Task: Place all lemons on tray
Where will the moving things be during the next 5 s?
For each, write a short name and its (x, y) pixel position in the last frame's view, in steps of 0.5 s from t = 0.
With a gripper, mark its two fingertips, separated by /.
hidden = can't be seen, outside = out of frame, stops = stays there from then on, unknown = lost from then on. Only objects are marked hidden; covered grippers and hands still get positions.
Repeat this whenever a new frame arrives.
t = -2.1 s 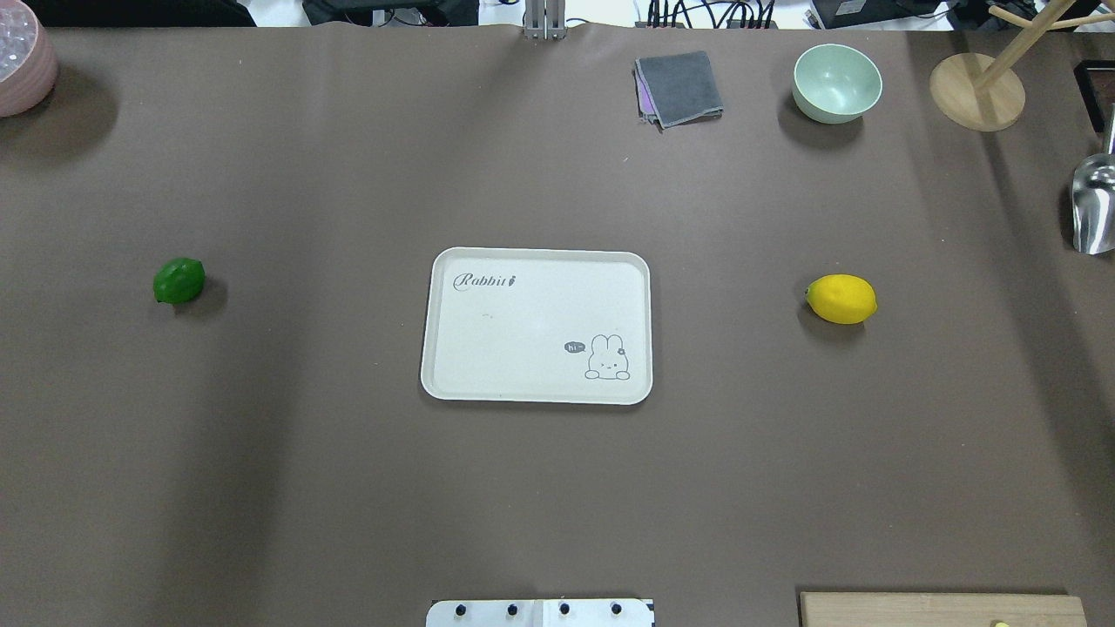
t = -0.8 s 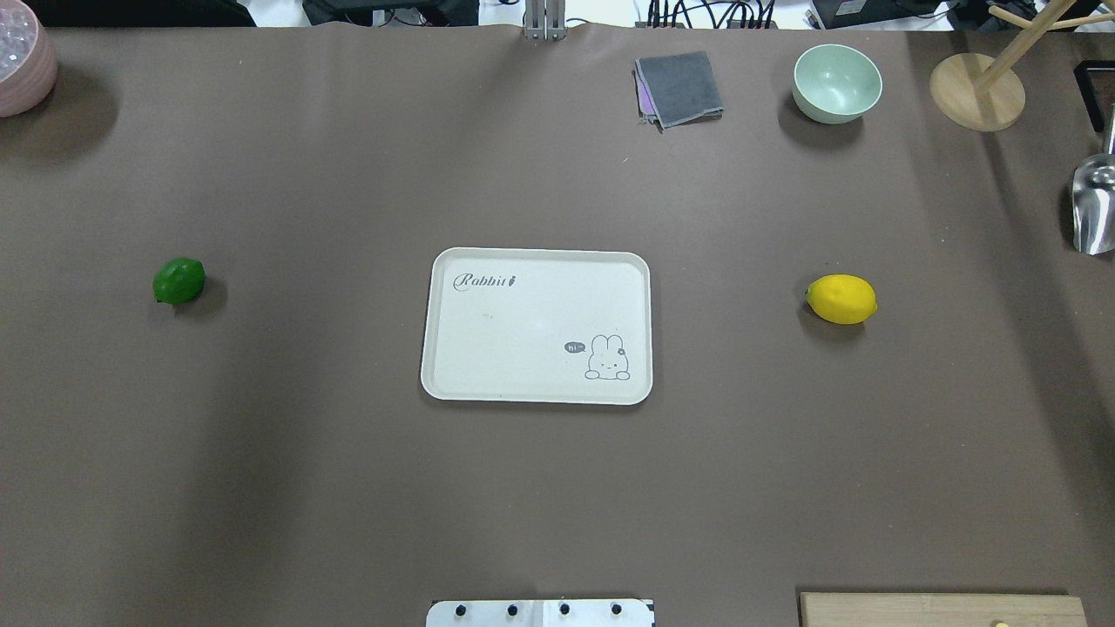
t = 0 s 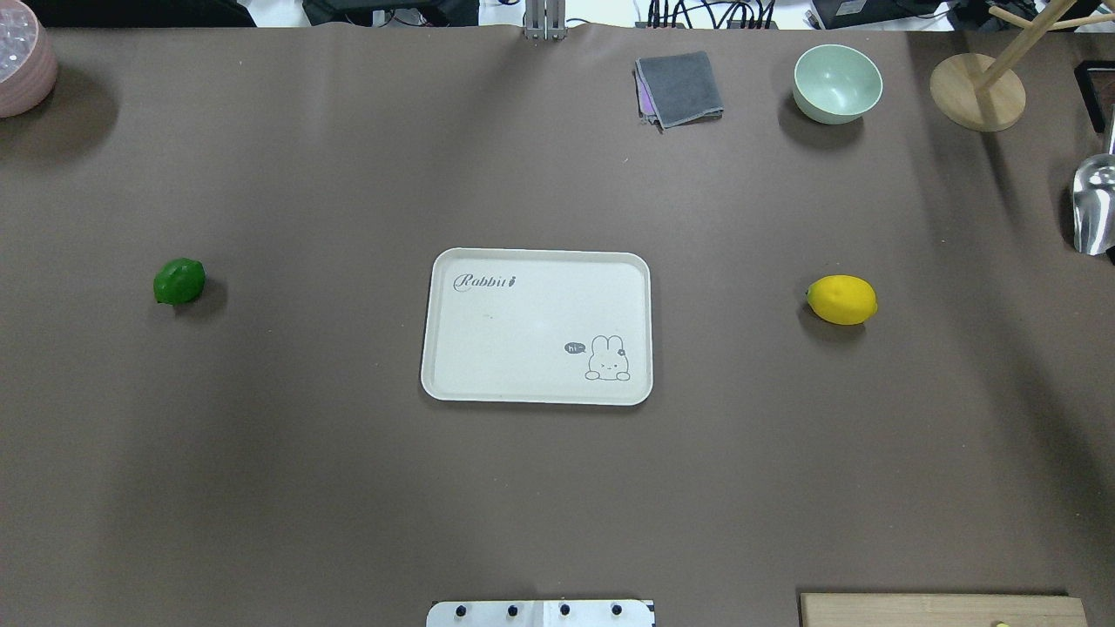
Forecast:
green lemon: (179, 280) (179, 280) (179, 280) (179, 280) (179, 280) (180, 280) (182, 279) (152, 255) (135, 217) (243, 220) (348, 226)
yellow lemon: (841, 300) (841, 300) (841, 300) (841, 300) (841, 300) (841, 300) (841, 300) (841, 299) (838, 294) (826, 279) (809, 263)
robot's left gripper: outside/(31, 233) (22, 229)/(100, 224) (80, 251)/(148, 243) (132, 258)/(196, 247) (152, 270)/(212, 261) (155, 282)/(210, 275) (166, 285)/(207, 280) (123, 254)/(170, 247) (73, 195)/(128, 186) (163, 183)/(220, 173) (325, 235)/(381, 221)
robot's right gripper: (1041, 260)/(1102, 248) (932, 267)/(993, 257) (862, 290)/(914, 262) (857, 302)/(894, 256) (850, 316)/(884, 268) (847, 309)/(880, 258) (836, 312)/(866, 262) (833, 316)/(862, 267) (831, 320)/(858, 276) (831, 311)/(853, 276) (796, 286)/(822, 253)

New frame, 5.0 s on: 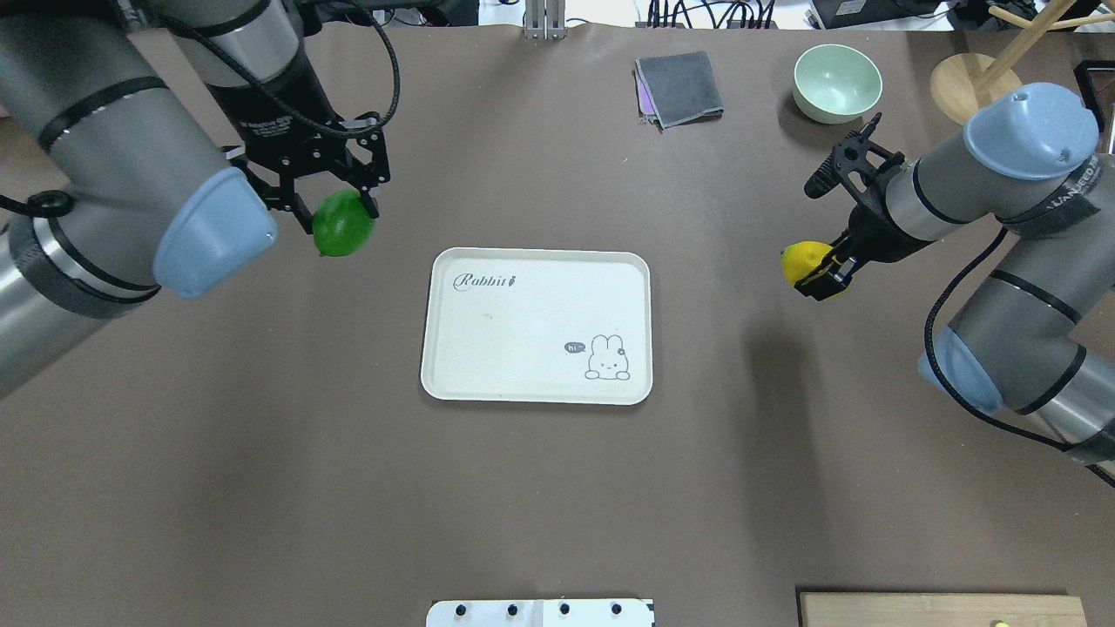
green lemon: (342, 223) (407, 250) (430, 254) (447, 280) (465, 299) (494, 316) (530, 333) (544, 339) stops
yellow lemon: (815, 266) (747, 240) (683, 255) (635, 266) (617, 283) (618, 291) (615, 300) stops
robot's left gripper: (313, 231)/(369, 217) (387, 256)/(438, 244) (410, 263)/(455, 252) (435, 295)/(477, 283) (447, 308)/(489, 296) (433, 304)/(496, 285) (273, 255)/(346, 241) (79, 206)/(163, 206) outside/(43, 217) outside outside
robot's right gripper: (802, 289)/(827, 256) (725, 261)/(749, 225) (655, 280)/(678, 243) (614, 297)/(637, 259) (607, 309)/(629, 271) (608, 314)/(631, 277) (610, 315)/(633, 277) (612, 311)/(643, 260) (628, 277)/(660, 228) (701, 230)/(737, 190) (785, 222)/(830, 195)

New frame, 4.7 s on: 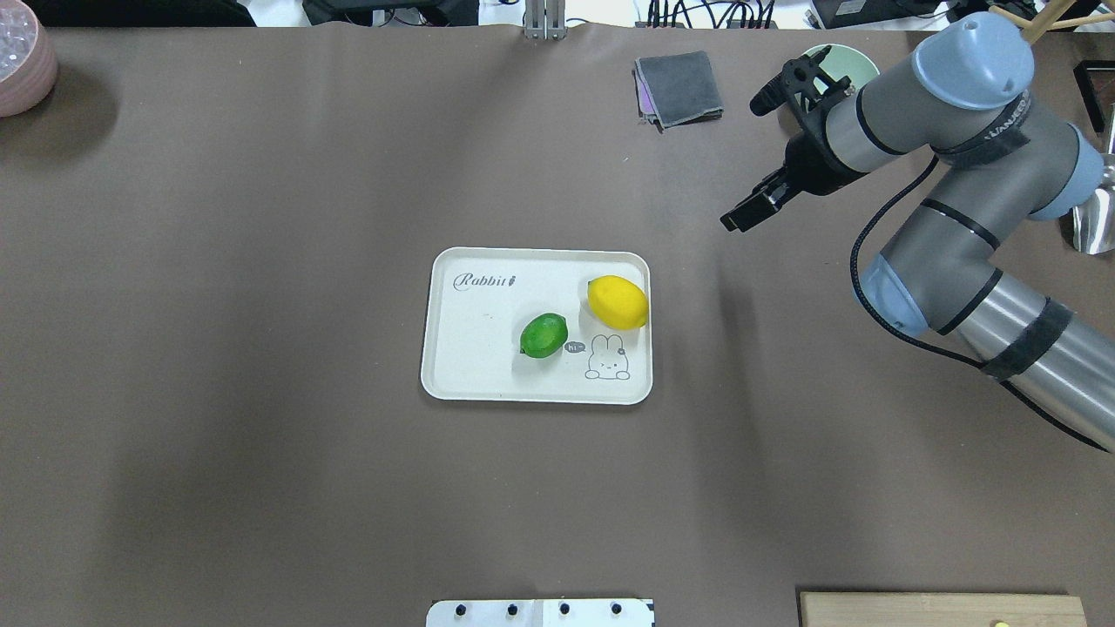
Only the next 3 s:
robot's right gripper: (729, 223)/(768, 188) (824, 235)/(872, 213) (969, 287)/(1025, 274) (1069, 308)/outside outside outside outside

